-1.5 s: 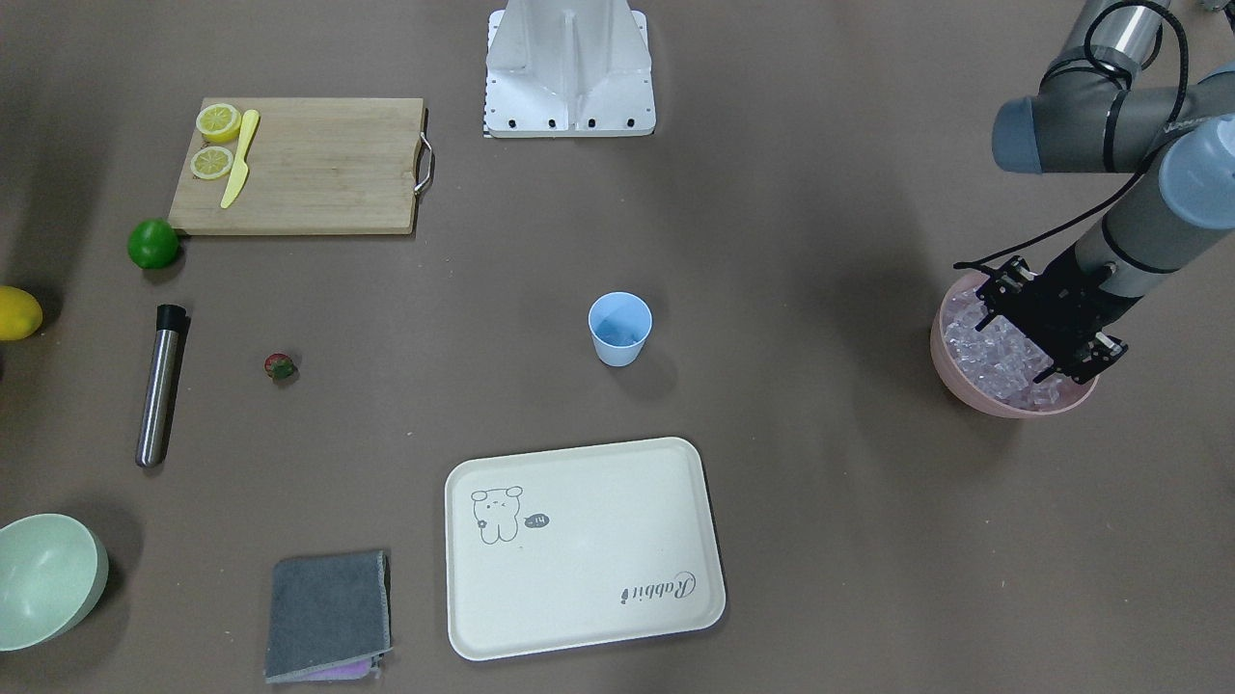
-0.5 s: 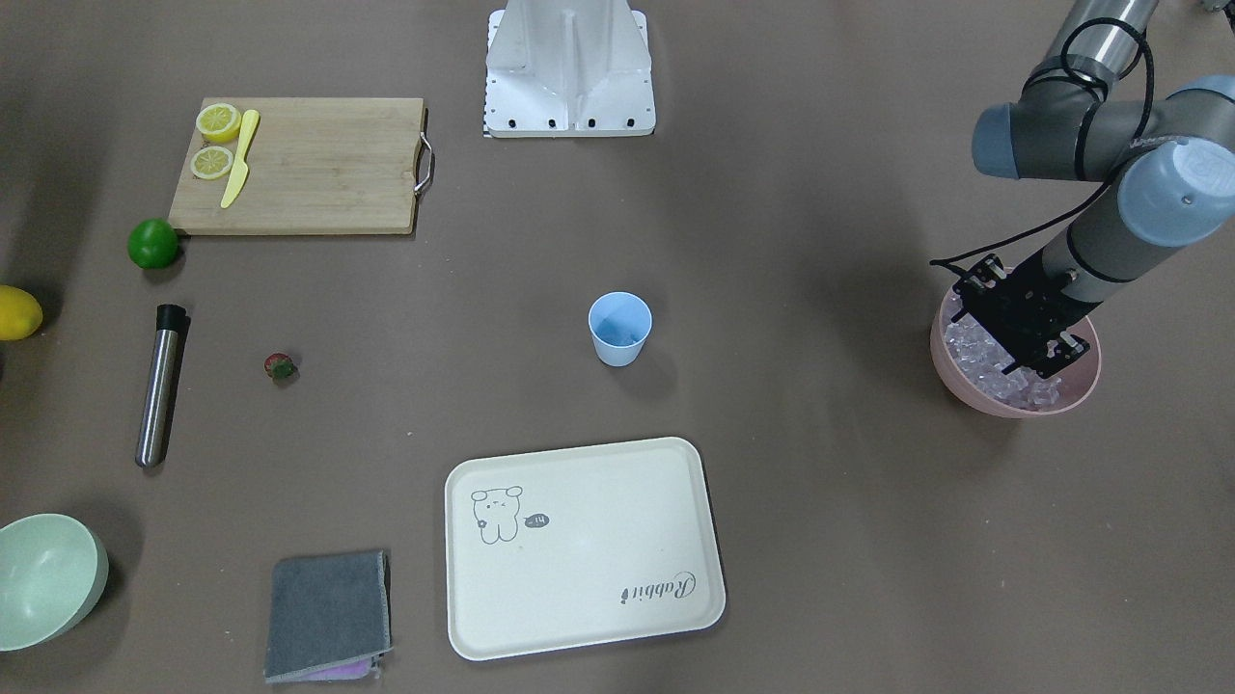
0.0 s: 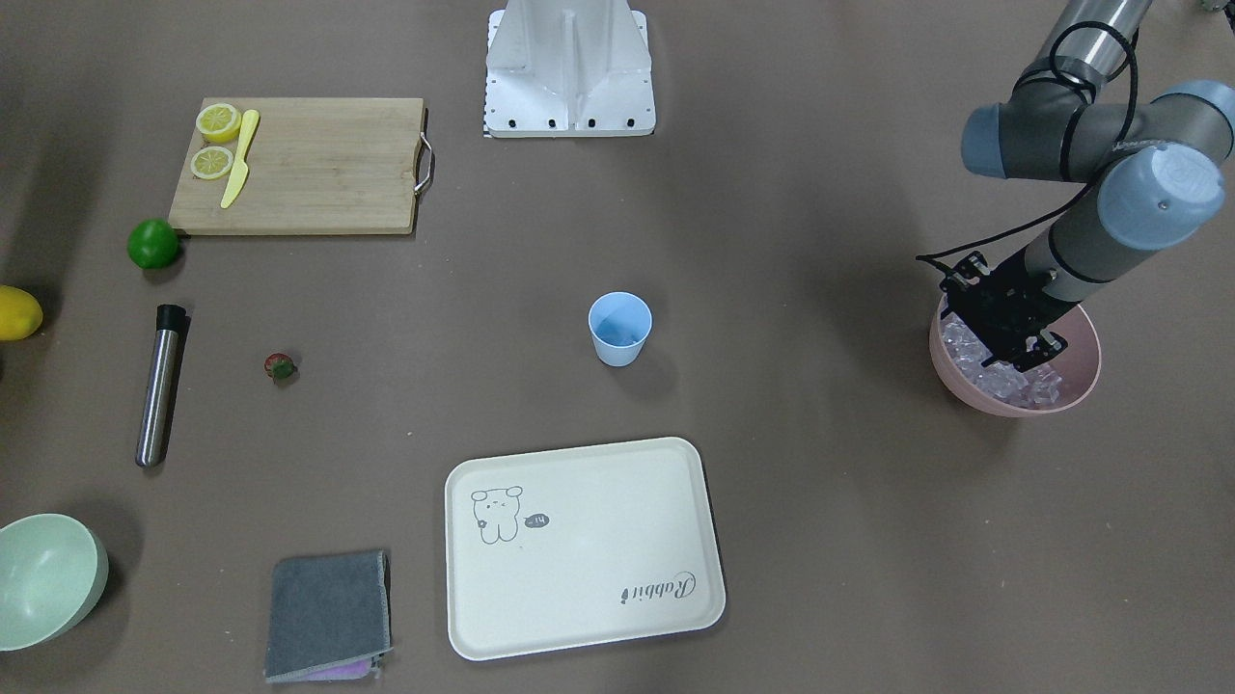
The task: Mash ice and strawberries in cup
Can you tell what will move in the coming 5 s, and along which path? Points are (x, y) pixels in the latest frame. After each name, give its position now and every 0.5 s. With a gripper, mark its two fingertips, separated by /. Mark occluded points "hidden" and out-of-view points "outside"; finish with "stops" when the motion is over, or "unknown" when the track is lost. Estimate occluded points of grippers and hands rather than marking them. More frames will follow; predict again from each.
clear ice cube: (980, 359) (980, 359) (980, 359) (988, 356) (1002, 350) (967, 335) (842, 299) (718, 264) (651, 270) (620, 302) (617, 325)
robot's left gripper: (984, 361)/(945, 318) (978, 363)/(942, 323) (970, 359)/(943, 328) (967, 353)/(946, 329) (984, 354)/(972, 342) (1043, 361)/(1027, 348) (945, 336)/(926, 326) (737, 277)/(720, 269) (639, 273)/(623, 265) (624, 310)/(608, 303) (626, 327)/(609, 320)

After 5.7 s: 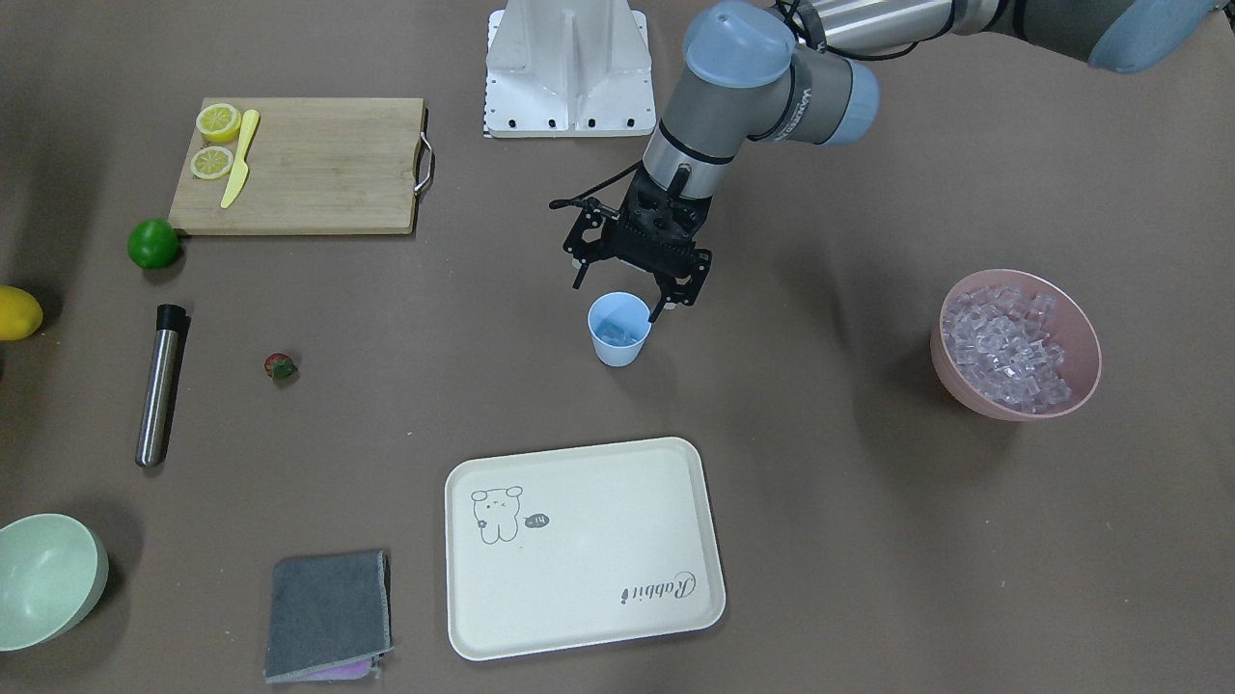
robot's left gripper: (650, 319)/(582, 289) (735, 294)/(657, 267) (899, 297)/(817, 281) (1018, 298)/(937, 291) (1038, 295)/(958, 291) (1037, 291)/(957, 286) (1040, 290)/(961, 286) stops
robot's right gripper: outside outside outside outside (38, 307)/outside (150, 347)/(66, 381) (252, 346)/(177, 377) (292, 349)/(225, 382) (300, 355)/(235, 387) (310, 353)/(251, 382) (301, 365)/(276, 377)

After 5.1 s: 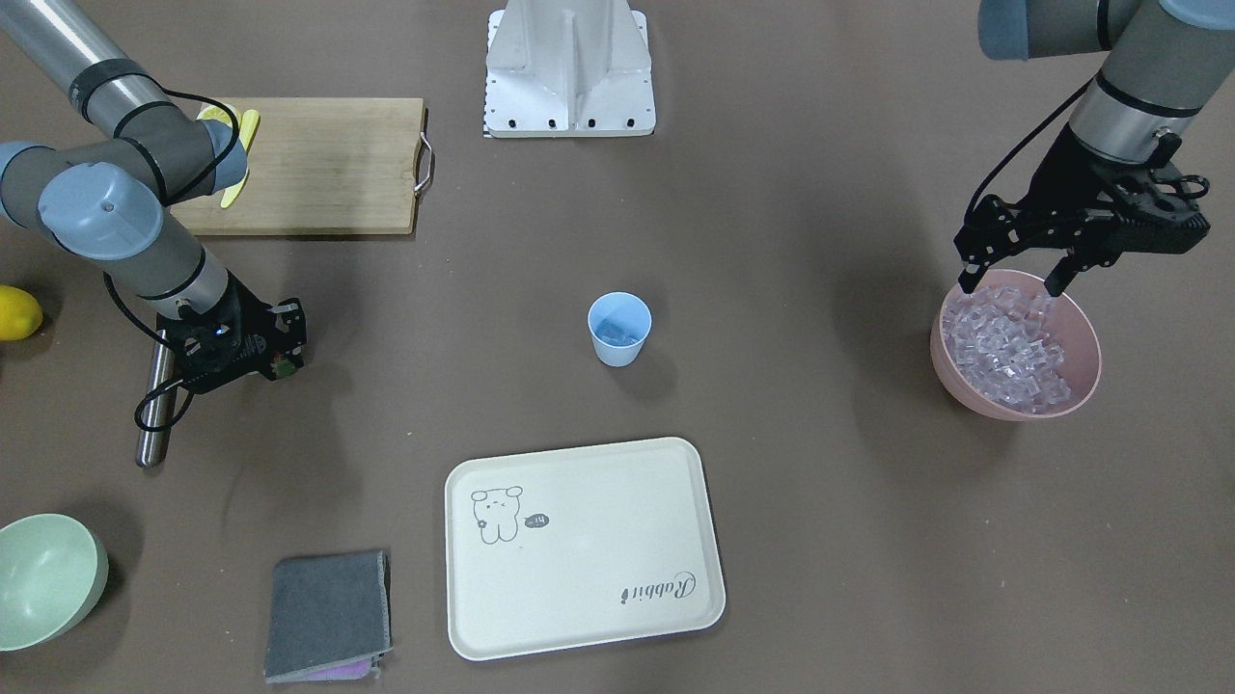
red strawberry: (280, 366) (285, 379) (392, 354) (509, 326) (607, 304) (614, 313) (621, 323) stops
robot's right gripper: (300, 365)/(277, 376) (317, 382)/(292, 395) (473, 359)/(447, 371) (592, 312)/(567, 322) (628, 302)/(603, 312) (640, 307)/(615, 316) (648, 304)/(602, 320) (579, 309)/(503, 329) (334, 360)/(247, 366) (216, 393)/(131, 396) (184, 421)/(106, 426)

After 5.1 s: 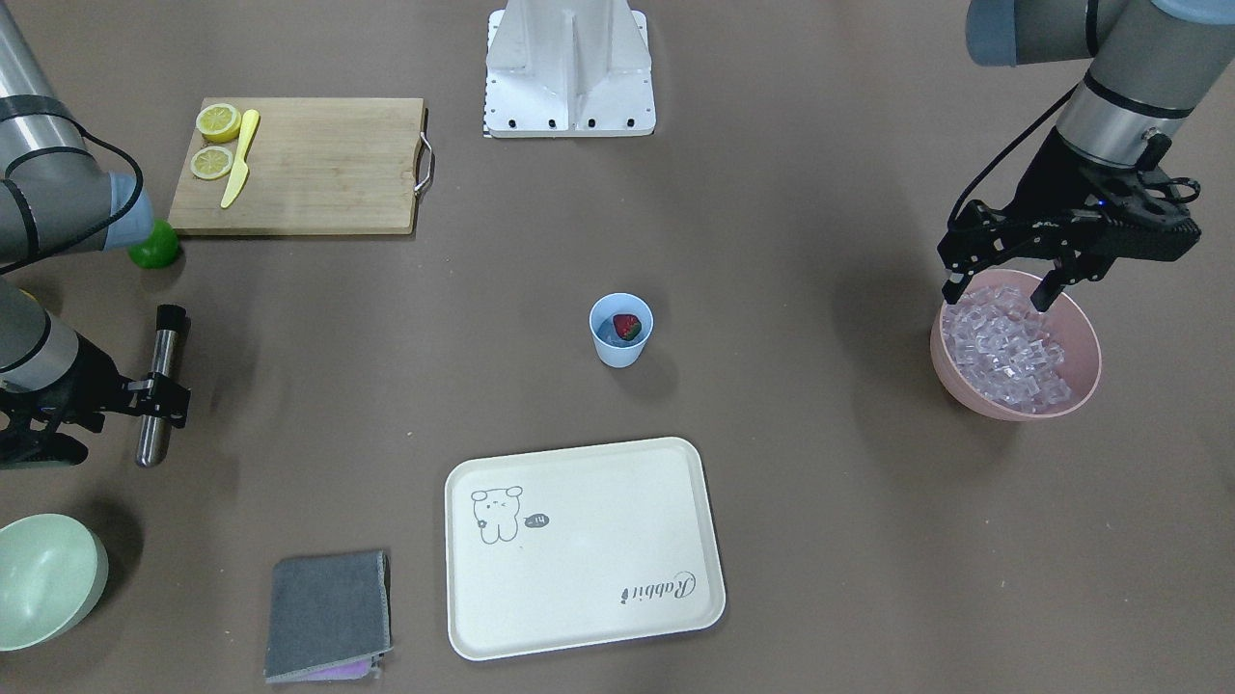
steel muddler with black tip: (160, 386) (160, 386) (163, 387) (167, 408) (179, 426) (272, 406) (438, 369) (542, 329) (598, 302) (610, 306) (617, 306)
robot's left gripper: (1034, 308)/(952, 300) (1027, 310)/(945, 302) (1022, 313)/(939, 305) (1019, 314)/(936, 305) (1052, 314)/(969, 308) (1205, 274)/(1129, 289) outside/(1225, 246) outside/(1225, 234) outside/(1222, 235) outside/(1215, 237) outside/(1215, 239)
robot's right gripper: (183, 423)/(106, 428) (191, 429)/(119, 435) (177, 437)/(153, 439) (158, 464)/(134, 467) (191, 484)/(164, 489) (372, 424)/(345, 436) (502, 372)/(477, 390) (594, 340)/(570, 360) (633, 277)/(611, 296) (636, 298)/(613, 315) (656, 295)/(633, 311)

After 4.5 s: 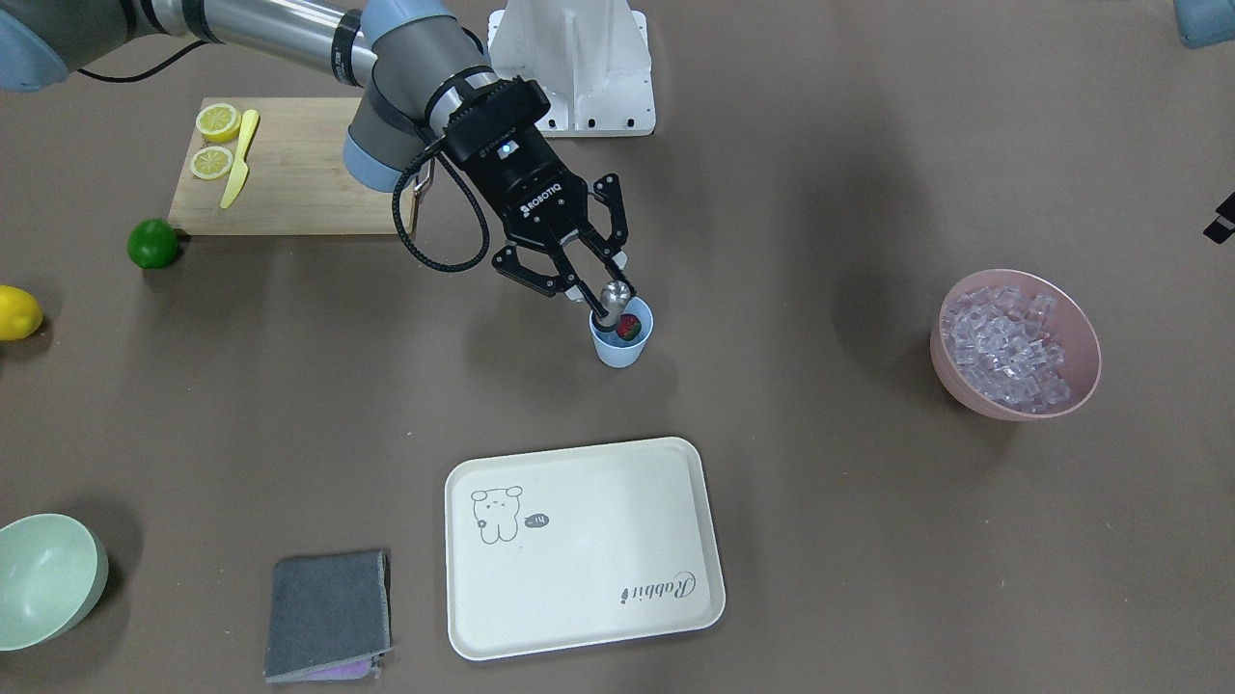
steel muddler with black tip: (610, 307) (618, 306) (626, 305) (628, 305) (625, 307) (624, 307) (627, 294) (628, 286) (622, 300) (616, 314) (617, 315)
robot's left gripper: outside/(1215, 237) outside/(1215, 239) outside/(1215, 241) outside/(1215, 242) outside/(1215, 243) outside/(1216, 247) outside/(1216, 247) outside/(1215, 251) outside/(1215, 258) stops
robot's right gripper: (637, 298)/(613, 315) (656, 295)/(633, 311) (657, 289)/(635, 304) (647, 295)/(625, 308) (641, 298)/(619, 311) (646, 294)/(625, 307) (659, 268)/(637, 283) (651, 275)/(627, 289) (638, 309)/(614, 322) stops

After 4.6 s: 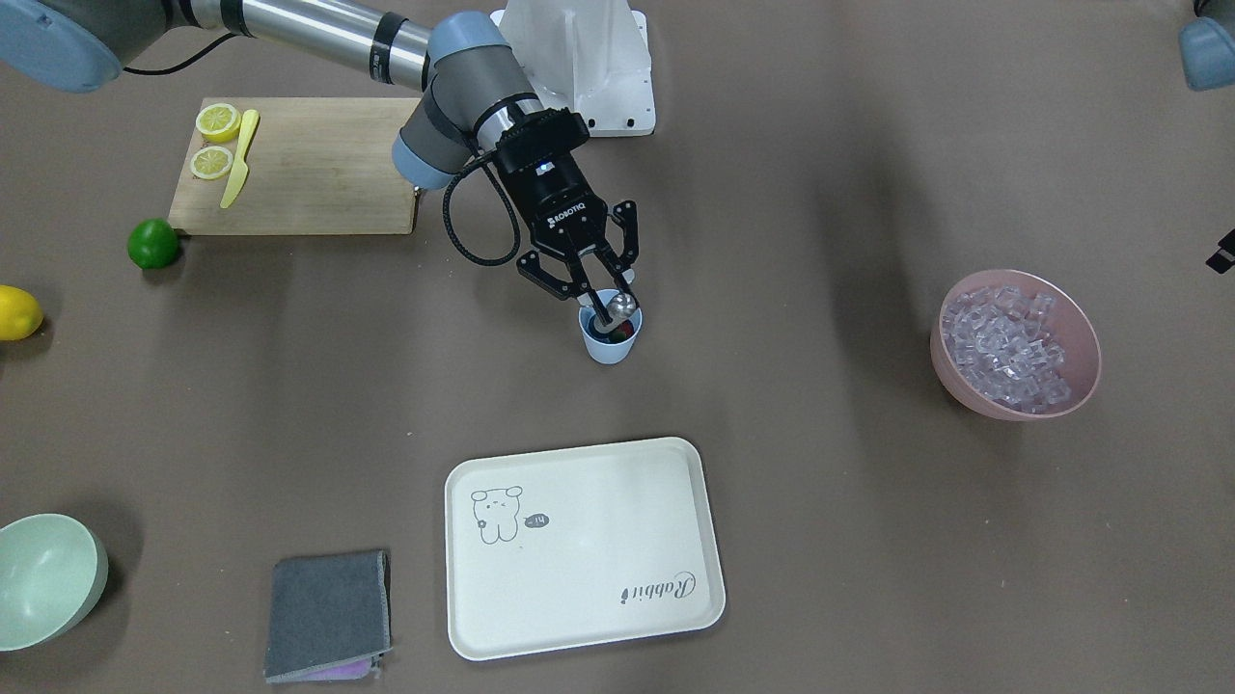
steel muddler with black tip: (614, 318) (618, 313) (622, 308) (593, 325) (471, 403) (343, 446) (203, 424) (186, 400) (171, 376) (157, 351) (162, 368)
robot's left gripper: outside/(1217, 267) outside/(1217, 268) outside/(1217, 270) outside/(1218, 275) outside/(1218, 270) outside/(1189, 272) (1179, 282)/(1110, 279) (1150, 292)/(1079, 286) (1129, 309)/(1055, 303) (1111, 316)/(1037, 309) (1095, 322)/(1021, 314)
robot's right gripper: (637, 312)/(615, 324) (635, 319)/(613, 331) (644, 310)/(622, 323) (649, 292)/(623, 307) (572, 396)/(543, 412) (305, 497)/(277, 508) (180, 453)/(155, 457) (156, 417)/(132, 420) (160, 400)/(137, 404) (169, 404)/(147, 408) (166, 421)/(144, 424)

